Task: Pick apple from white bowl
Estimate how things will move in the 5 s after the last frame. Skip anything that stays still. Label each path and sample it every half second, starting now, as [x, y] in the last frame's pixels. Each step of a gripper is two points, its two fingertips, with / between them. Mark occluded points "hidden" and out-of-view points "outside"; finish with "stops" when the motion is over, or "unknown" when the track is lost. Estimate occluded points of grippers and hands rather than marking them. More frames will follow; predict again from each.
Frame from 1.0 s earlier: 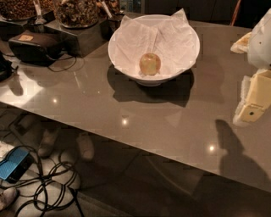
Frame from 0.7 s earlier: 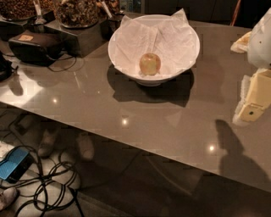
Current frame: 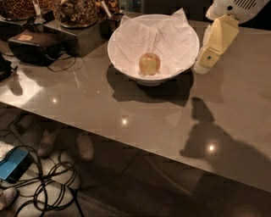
robot gripper with yellow fingers: [200, 72]/[198, 67] [184, 67]/[183, 63] [163, 56]/[163, 53] [152, 54]/[152, 51] [148, 52]/[149, 50] [145, 52]/[147, 50] [145, 55]/[148, 53] [145, 59]/[150, 57] [146, 65]/[152, 61] [146, 68]/[152, 63] [145, 71]/[152, 65]

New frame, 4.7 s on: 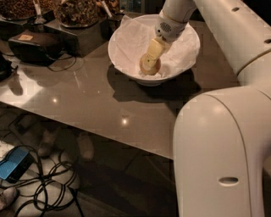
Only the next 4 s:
red-yellow apple: [150, 64] [150, 64] [150, 64] [150, 64] [150, 64] [150, 64] [149, 63] [149, 57] [150, 44]
robot gripper with yellow fingers: [146, 69]/[152, 64] [144, 71]/[151, 66] [144, 73]/[151, 67] [143, 75]/[150, 68] [143, 75]/[150, 68] [144, 75]/[149, 68] [143, 73]/[149, 66] [143, 67]/[149, 61] [145, 55]/[149, 50]

